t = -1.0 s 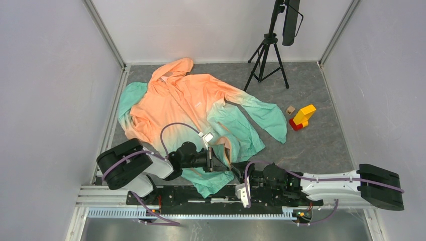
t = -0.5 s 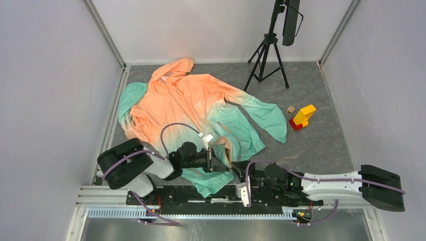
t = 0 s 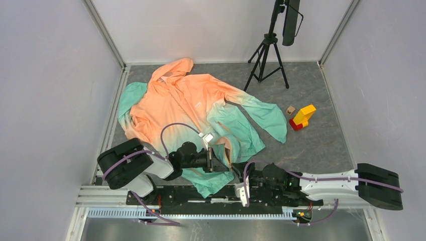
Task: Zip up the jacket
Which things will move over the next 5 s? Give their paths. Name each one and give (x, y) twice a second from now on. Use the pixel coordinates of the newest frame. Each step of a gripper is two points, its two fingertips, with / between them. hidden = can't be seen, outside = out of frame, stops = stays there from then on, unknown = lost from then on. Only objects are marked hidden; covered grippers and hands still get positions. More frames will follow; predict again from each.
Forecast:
robot's left gripper: (229, 169)/(229, 169) (229, 169)/(229, 169) (229, 170)/(229, 170) (230, 168)/(230, 168) (230, 169)/(230, 169) (233, 178)/(233, 178) (237, 182)/(237, 182) (251, 184)/(251, 184) (255, 183)/(255, 183) (244, 167)/(253, 173) (235, 161)/(245, 170)
robot's right gripper: (231, 167)/(231, 165) (232, 166)/(232, 166) (230, 162)/(230, 162) (228, 155)/(228, 155) (224, 138)/(224, 138) (205, 111)/(205, 111) (181, 85)/(181, 85) (169, 62)/(169, 62) (165, 61)/(165, 61) (178, 67)/(186, 48) (216, 85)/(231, 70)

